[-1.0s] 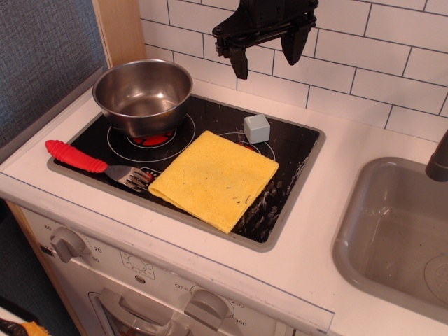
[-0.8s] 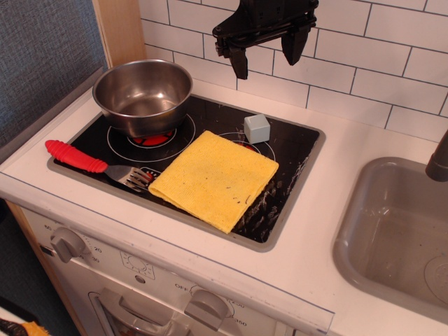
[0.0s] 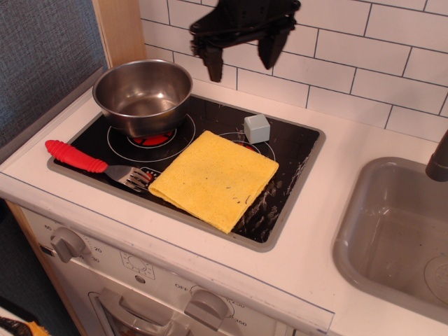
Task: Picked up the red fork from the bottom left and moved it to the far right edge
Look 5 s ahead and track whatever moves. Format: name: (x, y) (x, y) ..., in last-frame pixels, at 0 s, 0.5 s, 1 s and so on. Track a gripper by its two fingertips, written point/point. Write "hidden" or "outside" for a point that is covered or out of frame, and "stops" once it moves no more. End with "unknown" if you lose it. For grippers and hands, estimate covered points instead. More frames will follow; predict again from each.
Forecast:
red-handled fork: (97, 165) (97, 165) (97, 165) (97, 165) (97, 165) (96, 166) (92, 170) (88, 161) (84, 153) (156, 116) (265, 86)
steel pot: (143, 98) (143, 98) (143, 98) (144, 97) (148, 94) (156, 94) (160, 91) stops
black robot gripper: (216, 81)/(268, 69) (148, 104)/(199, 86) (94, 143)/(141, 116) (79, 162)/(122, 136) (81, 171)/(117, 146) (67, 180)/(98, 155) (75, 181)/(87, 165) (70, 169)/(84, 154) (66, 158)/(81, 144) (138, 117)/(157, 108) (247, 83)/(268, 77)

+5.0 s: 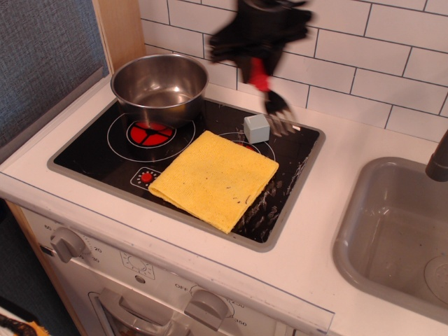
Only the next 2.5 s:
red-handled fork: (265, 86) (316, 131) (329, 162) (333, 160) stops
black robot gripper: (247, 83)/(268, 77) (300, 124)/(326, 122) (316, 160)/(341, 162) (315, 152)/(347, 155) (295, 126)/(347, 129) (304, 93)/(360, 97)

